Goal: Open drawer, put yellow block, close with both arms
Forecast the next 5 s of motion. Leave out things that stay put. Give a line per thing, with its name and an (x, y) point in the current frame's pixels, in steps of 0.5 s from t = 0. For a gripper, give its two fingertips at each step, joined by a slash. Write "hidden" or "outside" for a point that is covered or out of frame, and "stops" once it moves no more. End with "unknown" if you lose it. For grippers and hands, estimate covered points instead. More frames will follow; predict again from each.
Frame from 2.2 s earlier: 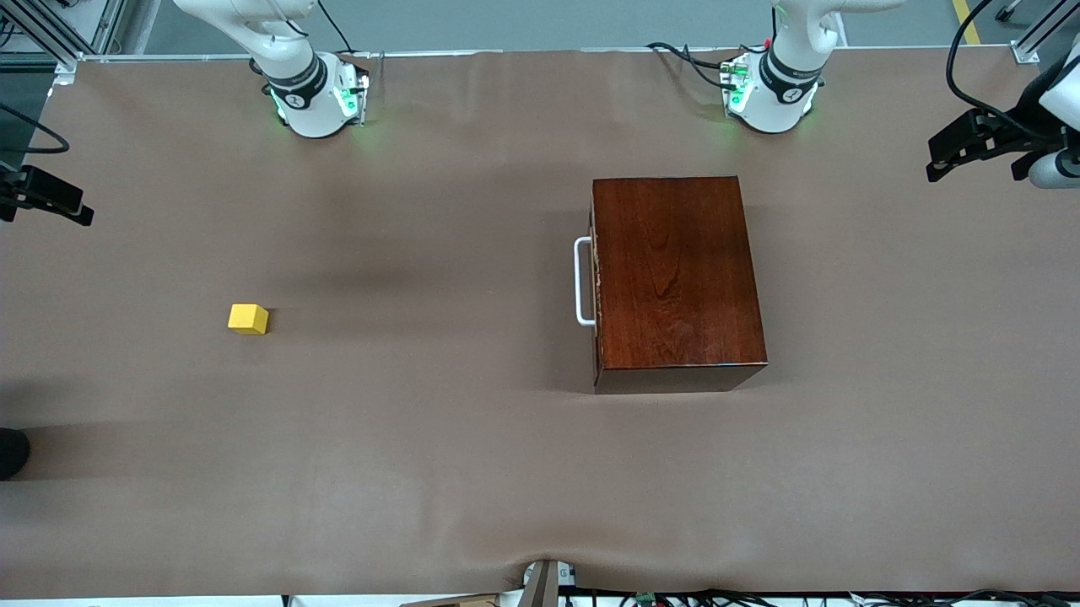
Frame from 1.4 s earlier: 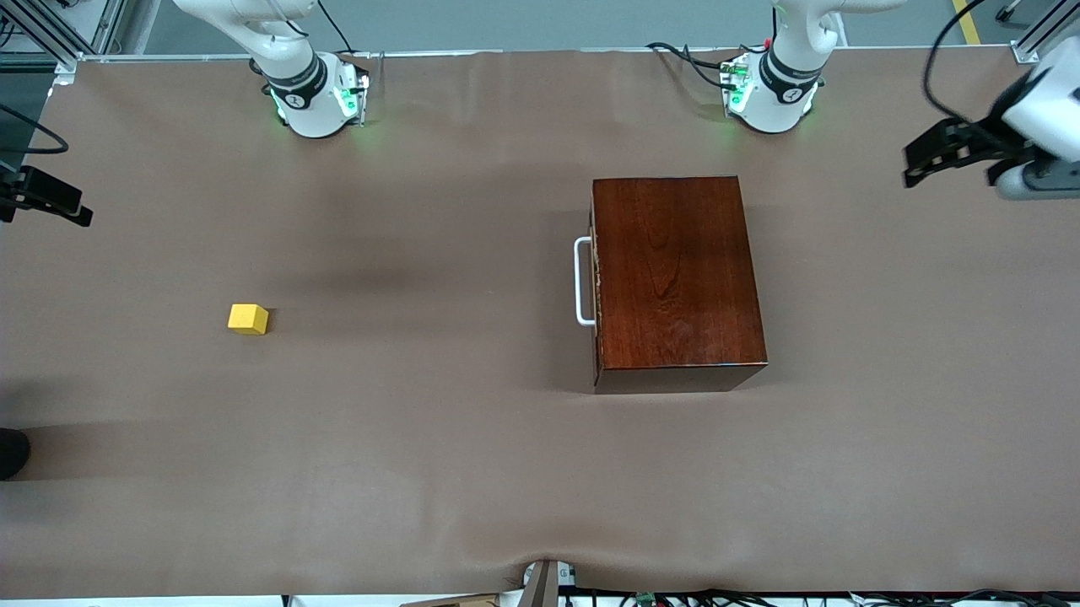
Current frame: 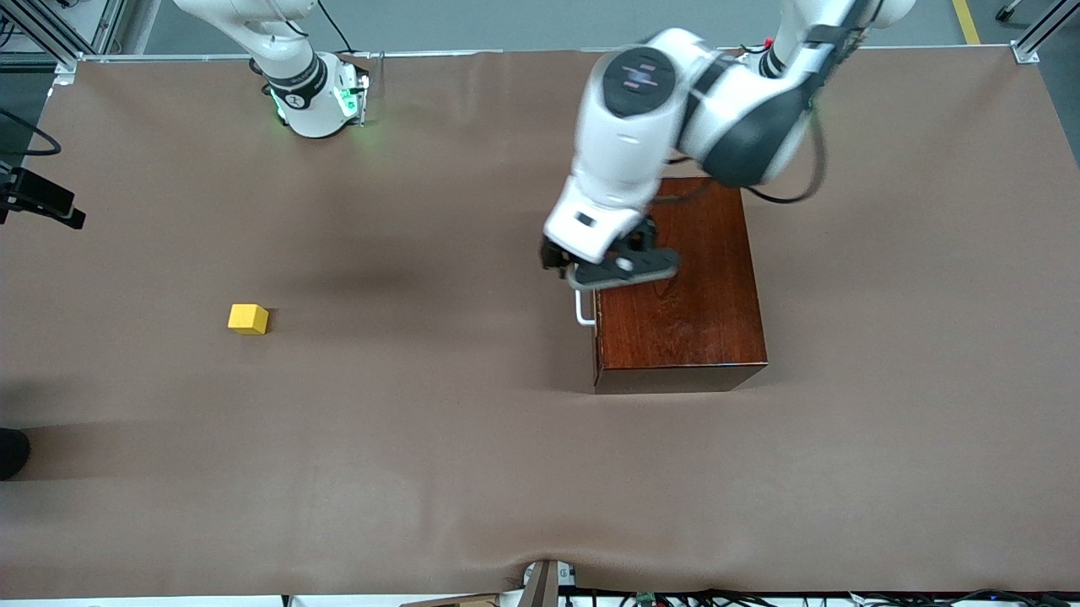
wooden drawer with white handle: (660, 283) (660, 283) (660, 283) (660, 283) (660, 283) (659, 283) (642, 283) (629, 283) (614, 284) (602, 285) (596, 285)
robot's left gripper: (564, 274)/(622, 264) (517, 276)/(568, 265) (519, 284)/(566, 274) (538, 280)/(584, 270) (541, 284)/(586, 274) (534, 292)/(579, 281) (517, 289)/(562, 278) (502, 289)/(547, 278) (490, 290)/(536, 279) (470, 288)/(517, 278) (462, 287)/(509, 279)
robot's right gripper: (7, 217)/(80, 222) (7, 217)/(79, 222) (9, 219)/(81, 224) (9, 221)/(81, 226) (13, 228)/(82, 234) (13, 229)/(83, 235) (13, 229)/(83, 236) (10, 243)/(76, 252) (68, 276)/(125, 289) (114, 315)/(165, 326) (173, 321)/(218, 329)

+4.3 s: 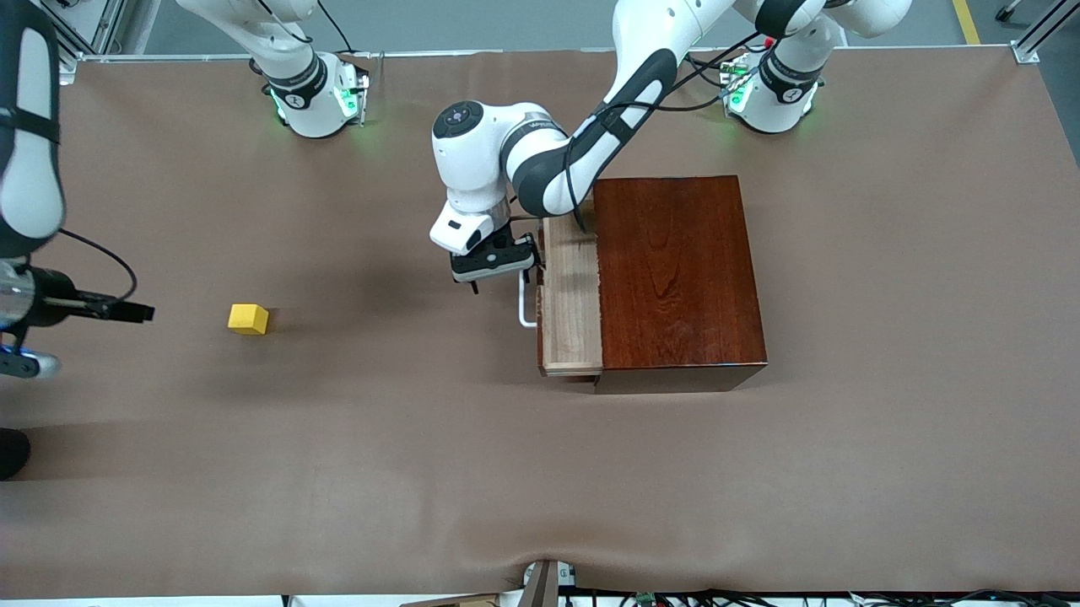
yellow block: (248, 319) (248, 319) (248, 319) (248, 319) (248, 319) (246, 316) (245, 306) (336, 274) (420, 247) (490, 232) (527, 235)
robot's left gripper: (477, 289)/(524, 280) (467, 287)/(514, 279) (462, 288)/(509, 279) (457, 288)/(505, 280) (459, 288)/(507, 278) (477, 289)/(530, 276) (576, 326)/(633, 304) (724, 361)/(781, 335) (820, 355)/(878, 326) (882, 319)/(946, 296) (901, 265)/(971, 248)
robot's right gripper: (94, 301)/(148, 313) (154, 321)/(201, 330) (190, 323)/(234, 330) (209, 324)/(251, 326) (225, 321)/(258, 322) (231, 319)/(255, 320) (229, 307)/(256, 310) (318, 276)/(345, 289) (405, 240)/(425, 263) (478, 227)/(490, 254) (523, 230)/(532, 257)

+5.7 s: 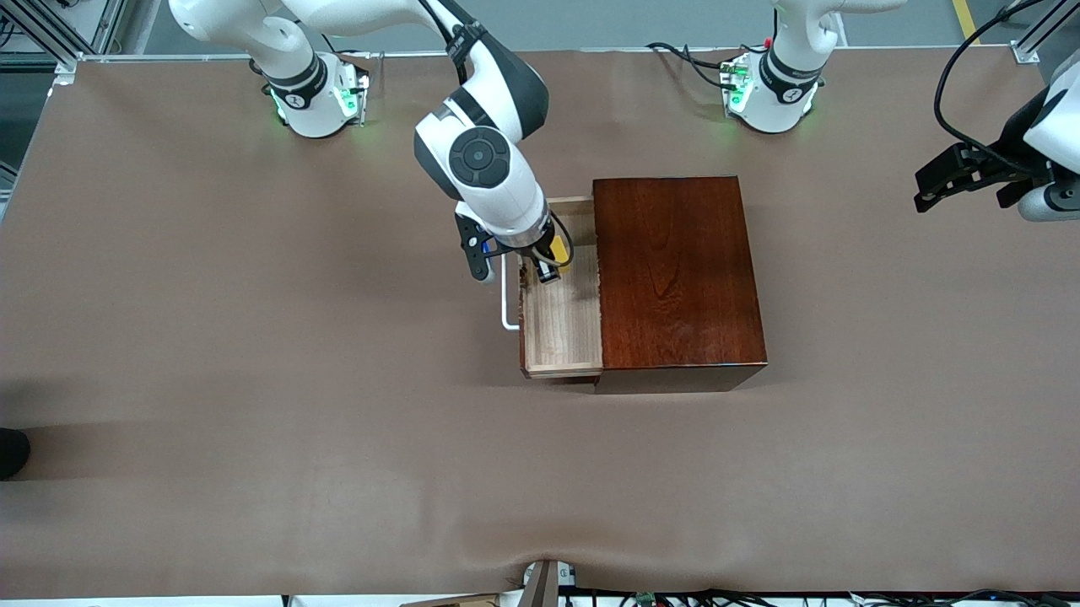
robot's left gripper: (920, 207)/(997, 202) (914, 206)/(989, 203) (910, 208)/(984, 205) (896, 210)/(970, 209) (816, 231)/(886, 226) (718, 239)/(781, 220) (626, 248)/(671, 210) (556, 262)/(579, 216) (513, 269)/(517, 222) (502, 290)/(500, 244) (499, 297)/(501, 255)
robot's right gripper: (544, 247)/(553, 273) (542, 254)/(550, 280) (549, 256)/(557, 281) (544, 252)/(554, 293) (521, 245)/(529, 295) (476, 263)/(484, 318) (386, 270)/(403, 326) (302, 262)/(327, 317) (207, 248)/(243, 295) (124, 217)/(177, 244) (73, 200)/(141, 209)

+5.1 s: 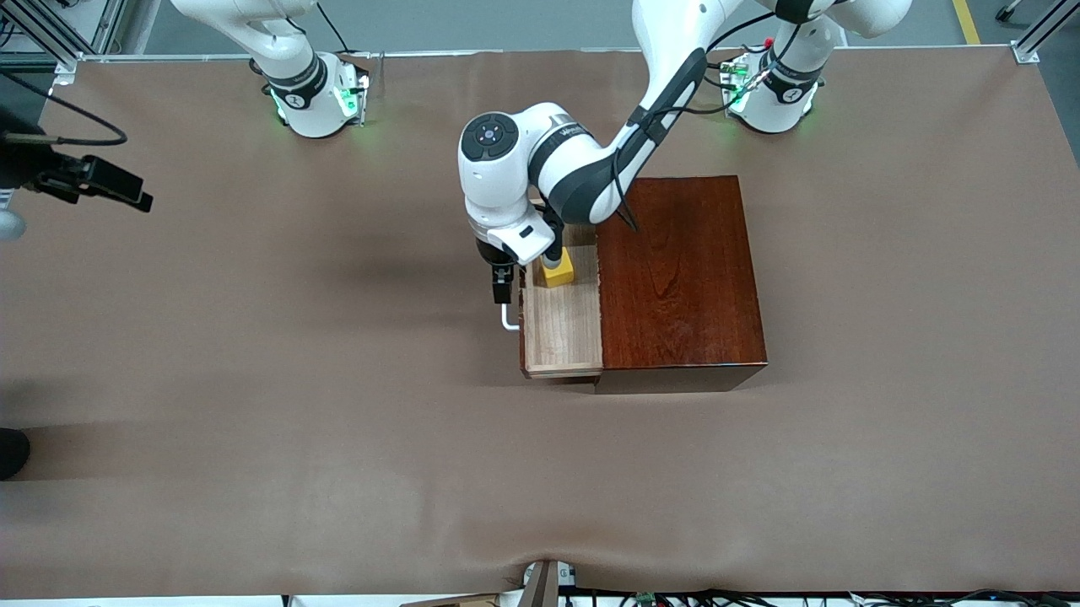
wooden drawer with white handle: (587, 285) (601, 285) (619, 285) (638, 284) (658, 283) stops
robot's left gripper: (504, 299)/(505, 256) (522, 298)/(522, 255) (551, 303)/(547, 259) (590, 308)/(581, 262) (595, 309)/(587, 264) (568, 294)/(565, 249) (596, 306)/(600, 256) (709, 358)/(718, 301) (834, 368)/(847, 309) (884, 312)/(918, 262) (943, 260)/(996, 225)
robot's right gripper: (81, 197)/(148, 204) (60, 196)/(132, 193) (38, 187)/(115, 184) (33, 186)/(110, 184) stops

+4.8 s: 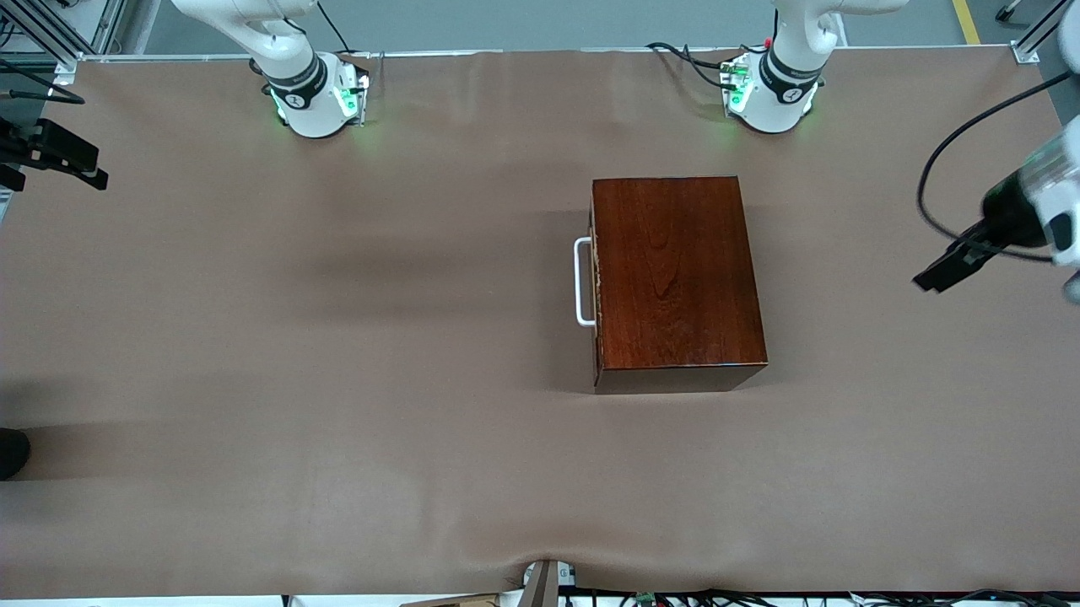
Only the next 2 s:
robot's left gripper: (920, 286)/(966, 242) (938, 234)/(1002, 212) (935, 206)/(1009, 202) (923, 201)/(998, 199) (920, 191)/(995, 188)

